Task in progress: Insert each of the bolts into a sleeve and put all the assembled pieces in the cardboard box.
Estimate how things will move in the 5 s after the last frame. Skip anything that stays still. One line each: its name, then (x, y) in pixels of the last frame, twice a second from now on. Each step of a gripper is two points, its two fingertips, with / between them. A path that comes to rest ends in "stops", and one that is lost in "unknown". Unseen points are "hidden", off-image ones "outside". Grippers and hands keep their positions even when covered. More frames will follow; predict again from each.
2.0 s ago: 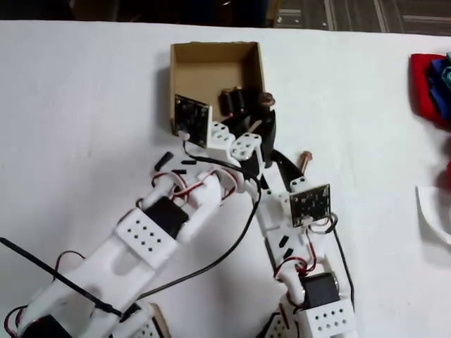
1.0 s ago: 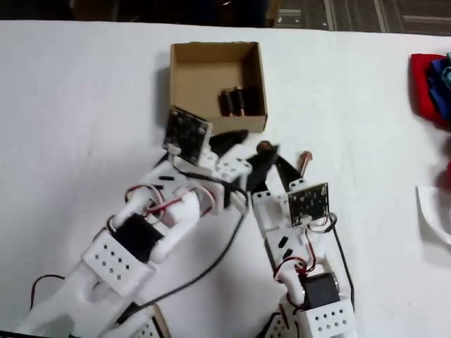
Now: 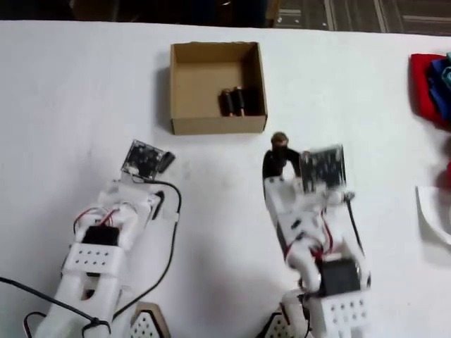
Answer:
copper bolt: (278, 154) (258, 121) (238, 88) (222, 73) (214, 84) (215, 91) (215, 93) (215, 95) (214, 99) (214, 99) hidden
left gripper: (140, 175)/(150, 178) (140, 175)/(150, 179) (140, 176)/(150, 179) (140, 176)/(150, 180) (140, 176)/(150, 180) (140, 176)/(150, 180) (140, 176)/(150, 180) (140, 176)/(150, 180) (140, 176)/(150, 180) (140, 176)/(150, 180) (124, 175)/(135, 178)
right gripper: (271, 151)/(287, 149) (252, 121)/(266, 118) (233, 90)/(245, 88) (217, 76)/(228, 74) (209, 87)/(220, 84) (210, 93)/(220, 91) (210, 95)/(221, 93) (210, 97)/(220, 95) (209, 100)/(221, 98) (209, 97)/(223, 94) (204, 94)/(219, 91)

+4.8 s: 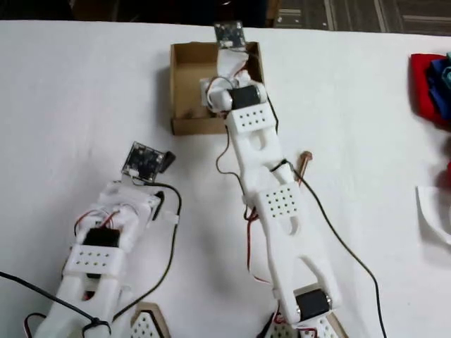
black sleeve: (164, 162) (164, 162) hidden hidden hidden (179, 167) (187, 168) stops
left gripper: (140, 176)/(150, 180) (101, 174)/(112, 175) (86, 177)/(97, 177) (71, 180)/(81, 178) stops
right gripper: (210, 91)/(225, 88) (195, 99)/(209, 94) (177, 129)/(193, 122) (159, 158)/(177, 149) (166, 163)/(184, 153) (180, 161)/(197, 151) (183, 164)/(202, 154) (184, 169)/(205, 157) (182, 170)/(202, 159) (178, 172)/(198, 161) (179, 173)/(200, 162)

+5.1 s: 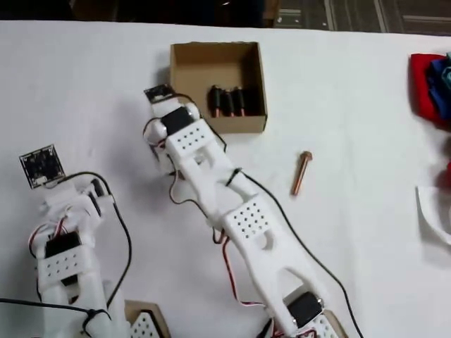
black sleeve: (189, 170) (189, 170) (191, 170) hidden hidden (349, 119) (351, 113) (353, 106) (359, 116) (352, 108) (358, 110)
left gripper: (68, 181)/(78, 178) (68, 181)/(78, 178) (68, 181)/(78, 178) (68, 181)/(78, 178) (76, 179)/(87, 177) (94, 173)/(106, 173) (125, 160)/(136, 162) (156, 146)/(167, 151) (211, 149)/(223, 157) (259, 148)/(272, 158) (280, 157)/(298, 169)
right gripper: (178, 174)/(199, 163) (180, 174)/(200, 164) (182, 174)/(200, 165) (202, 135)/(218, 129) (266, 113)/(286, 109) (336, 115)/(361, 113) (338, 107)/(363, 105) (340, 99)/(366, 96) (346, 107)/(372, 106) (340, 100)/(365, 99) (346, 101)/(372, 100)

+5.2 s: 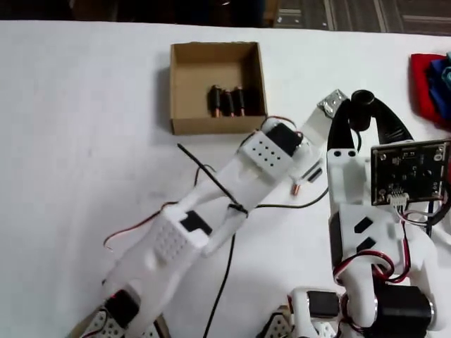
copper bolt: (301, 173) (301, 173) hidden hidden hidden hidden hidden hidden hidden (183, 101) (161, 88)
black sleeve: (361, 111) (364, 113) (369, 119) (368, 118) (367, 116) (366, 115) (366, 115) (343, 116) (306, 118) (273, 120) (249, 126)
left gripper: (289, 161)/(308, 173) (290, 167)/(306, 175) (288, 159)/(295, 163) (265, 149)/(272, 153) (224, 140)/(232, 143) (208, 139)/(216, 142) (210, 141)/(218, 144) (206, 130)/(215, 134) (196, 110)/(207, 114) (177, 91)/(190, 95) (156, 76)/(170, 78)
right gripper: (348, 101)/(374, 100) (350, 104)/(378, 103) (355, 108)/(384, 108) (355, 108)/(384, 107) (354, 106)/(382, 106) (353, 106)/(381, 105) (353, 106)/(381, 105) (332, 108)/(358, 106) (296, 111)/(319, 109) (264, 115)/(284, 112) (239, 122)/(259, 118)

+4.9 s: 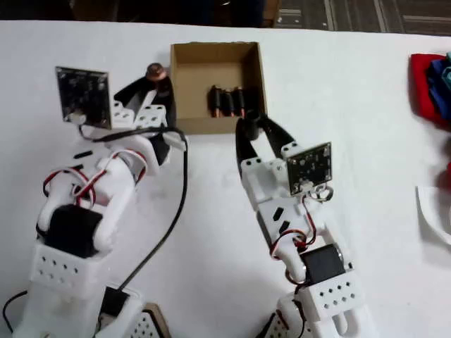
copper bolt: (155, 89) (187, 87) (208, 89) (214, 95) (215, 94) (223, 97) (223, 110) (218, 132) (219, 138) (217, 137) (255, 149)
black sleeve: (252, 125) (236, 133) (227, 135) (227, 132) (227, 132) hidden hidden hidden (220, 142) (218, 141) (255, 151)
left gripper: (149, 77)/(164, 79) (181, 73)/(195, 76) (201, 75)/(216, 79) (208, 81)/(223, 84) (209, 80)/(225, 84) (218, 83)/(232, 87) (218, 98)/(232, 103) (212, 121)/(226, 126) (212, 129)/(225, 134) (190, 125)/(223, 136) (132, 133)/(160, 138)
right gripper: (242, 120)/(263, 116) (226, 129)/(245, 124) (218, 132)/(235, 125) (218, 127)/(235, 121) (218, 128)/(235, 122) (212, 134)/(229, 127) (214, 132)/(231, 125) (212, 135)/(229, 128) (212, 135)/(229, 129) (211, 135)/(227, 129) (248, 146)/(264, 142)

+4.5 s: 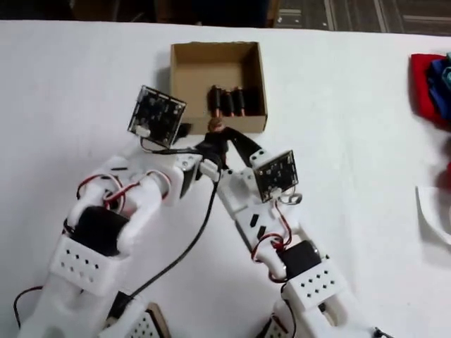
copper bolt: (217, 137) (255, 149) (293, 160) (285, 120) (277, 81) (240, 70) (209, 76) (201, 86) (200, 92) (199, 99) (201, 100)
black sleeve: (218, 141) (255, 151) (293, 161) (285, 122) (277, 83) hidden hidden hidden hidden hidden hidden
left gripper: (190, 125)/(223, 136) (132, 133)/(160, 138) (73, 141)/(97, 141) (91, 152)/(111, 153) (109, 164)/(125, 166) (101, 170)/(116, 171) (94, 172)/(108, 172) stops
right gripper: (211, 135)/(227, 129) (248, 146)/(264, 142) (285, 157)/(301, 156) (278, 120)/(292, 118) (270, 82)/(284, 80) (234, 72)/(246, 70) (204, 79)/(216, 77) (196, 89)/(207, 86) (195, 95)/(207, 91) (195, 101)/(206, 97) (216, 82)/(230, 80)

